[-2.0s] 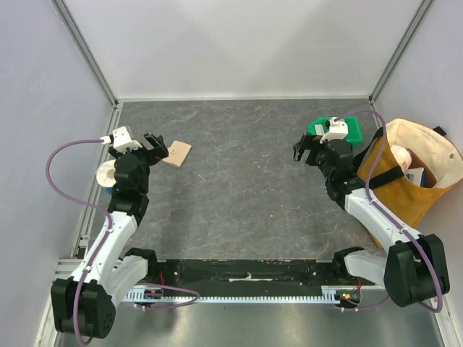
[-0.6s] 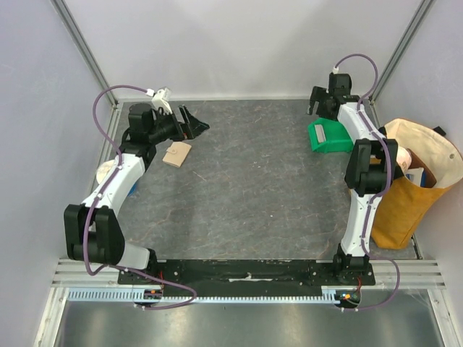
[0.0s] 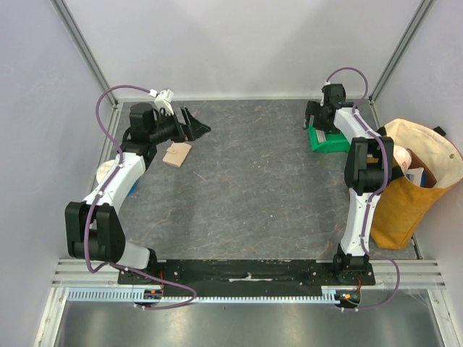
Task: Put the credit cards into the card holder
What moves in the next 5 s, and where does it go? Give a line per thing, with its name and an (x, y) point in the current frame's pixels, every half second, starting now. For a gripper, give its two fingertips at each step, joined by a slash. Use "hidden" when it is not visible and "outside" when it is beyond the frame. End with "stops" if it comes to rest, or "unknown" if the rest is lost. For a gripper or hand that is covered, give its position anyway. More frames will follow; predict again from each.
green plastic bin: (335, 134) (332, 135) (317, 137) (299, 140) (294, 143) stops
beige card holder: (176, 153) (176, 153) (176, 153) (176, 153) (176, 153) (176, 153) (176, 153) (176, 153) (180, 156) (206, 173) (227, 189)
stack of credit cards: (320, 133) (317, 135) hidden hidden hidden (276, 144) (276, 144) (276, 144) (276, 144) hidden (276, 144)
robot's left gripper: (195, 130)/(210, 129) (195, 133)/(210, 132) (195, 135)/(209, 134) (194, 137)/(209, 135) (193, 138)/(208, 136) (192, 139)/(207, 137) (191, 140)/(207, 137) (178, 135)/(197, 131) (168, 155)/(188, 151) (205, 184)/(223, 181) (204, 173)/(223, 169)
robot's right gripper: (306, 129)/(326, 132) (301, 136)/(321, 139) (284, 143)/(303, 143) (268, 150)/(287, 148) (262, 153)/(282, 149) (260, 148)/(280, 144) (262, 147)/(282, 142) (259, 134)/(281, 130) (254, 143)/(275, 140) (248, 178)/(266, 176) (244, 190)/(261, 191)

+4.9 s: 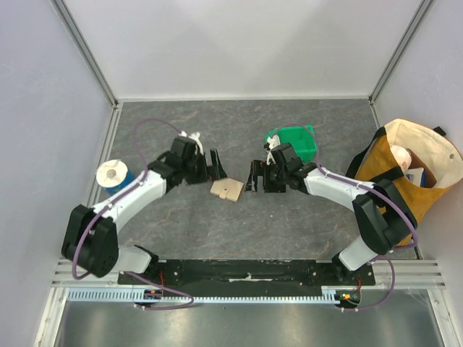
beige card holder: (227, 189) (228, 189) (227, 193) (226, 199) (230, 199) (231, 200) (233, 199) (232, 200) stops
robot's left gripper: (206, 180)/(225, 176) (211, 188)/(224, 184) (218, 209)/(227, 206) (202, 184)/(218, 179) (219, 189)/(228, 185) (228, 193)/(229, 193) (231, 191)/(231, 191) (229, 195)/(229, 195) stops
robot's right gripper: (245, 190)/(263, 191) (238, 191)/(249, 193) (238, 188)/(239, 188) (239, 191)/(239, 191) (241, 191)/(241, 191) (240, 190)/(240, 190) (241, 190)/(247, 185) (235, 204)/(241, 199) (232, 206)/(236, 202) (233, 205)/(233, 205) (232, 216)/(232, 216)

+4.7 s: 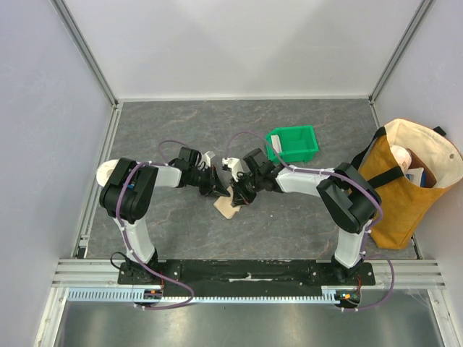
robot's left gripper: (228, 195)/(228, 195) (229, 195)/(229, 195) (228, 196)/(228, 196) (220, 202)/(227, 199) (215, 191)/(227, 188) (220, 165)/(236, 161) (240, 151)/(252, 147) (253, 154)/(262, 149) (262, 158)/(269, 154) (260, 161)/(266, 157) (260, 161)/(266, 158)
robot's right gripper: (232, 207)/(232, 207) (236, 219)/(237, 217) (245, 218)/(250, 214) (250, 212)/(254, 210) (254, 197)/(261, 195) (253, 157)/(265, 157) (269, 133)/(284, 137) (269, 139)/(285, 143) (264, 141)/(279, 145) (263, 145)/(276, 149) (263, 142)/(274, 145)

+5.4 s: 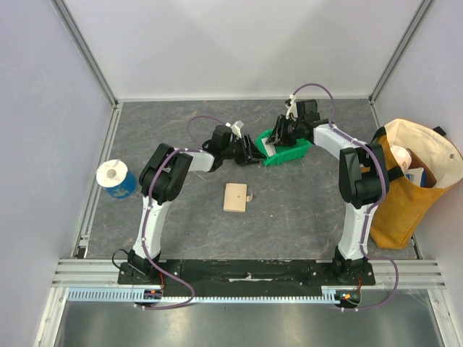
black credit card: hidden (273, 147) (273, 157) (273, 168) (275, 184) (277, 197) (276, 197) (272, 196) (251, 190) (249, 191) (250, 195)
robot's left gripper: (260, 161)/(266, 158) (260, 161)/(266, 158) (253, 163)/(261, 159) (237, 168)/(249, 165) (232, 179)/(244, 175) (233, 180)/(245, 177) (231, 183)/(243, 181) (231, 184)/(242, 181) (229, 181)/(229, 181) (224, 187)/(224, 187) (223, 191)/(223, 191)
robot's right gripper: (267, 143)/(272, 144) (274, 140)/(274, 140) (280, 132)/(280, 132) (274, 170)/(274, 170) (278, 193)/(278, 193) (276, 193)/(276, 193) (274, 192)/(274, 192) (275, 195)/(275, 195) (250, 184)/(250, 184) (250, 190)/(250, 190) (250, 195)/(250, 195)

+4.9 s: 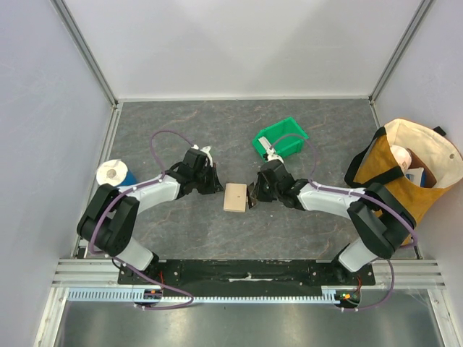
beige card holder: (235, 197) (233, 198) (229, 197) (225, 198) (223, 199) (223, 200) (223, 201) (224, 202) (220, 202) stops
black credit card: (251, 196) (247, 194) (240, 194) (233, 195) (228, 195) (224, 197) (223, 199) (229, 199) (236, 194) (239, 197) (239, 198)
robot's left gripper: (223, 190)/(223, 190) (222, 195)/(222, 195) (219, 195)/(225, 194) (211, 195)/(224, 192) (211, 198)/(222, 191) (212, 193)/(221, 185) (215, 190)/(216, 189) (212, 195)/(214, 194) (209, 195)/(209, 195) (208, 198)/(208, 198) (206, 199)/(206, 199)
robot's right gripper: (252, 195)/(252, 195) (247, 194)/(247, 194) (237, 193)/(237, 193) (231, 195)/(231, 195) (225, 195)/(225, 195) (222, 197)/(222, 197) (224, 199)/(224, 199) (229, 200)/(229, 200) (236, 195)/(236, 195) (240, 196)/(240, 196) (241, 198)/(241, 198)

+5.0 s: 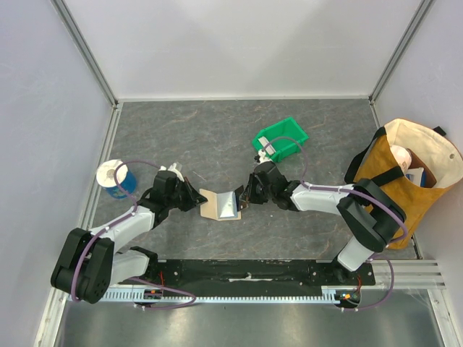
black credit card: (239, 198) (241, 199) (236, 197) (225, 196) (224, 188) (225, 202) stops
robot's left gripper: (206, 200)/(206, 200) (206, 200)/(206, 200) (206, 201)/(206, 201) (206, 200)/(206, 200) (206, 200)/(206, 200) (207, 205)/(207, 205) (208, 206)/(209, 206) (206, 208)/(209, 207) stops
robot's right gripper: (241, 198)/(241, 198) (241, 198)/(241, 198) (235, 197)/(235, 197) (224, 196)/(224, 196) (224, 187)/(224, 187) (225, 203)/(225, 203) stops

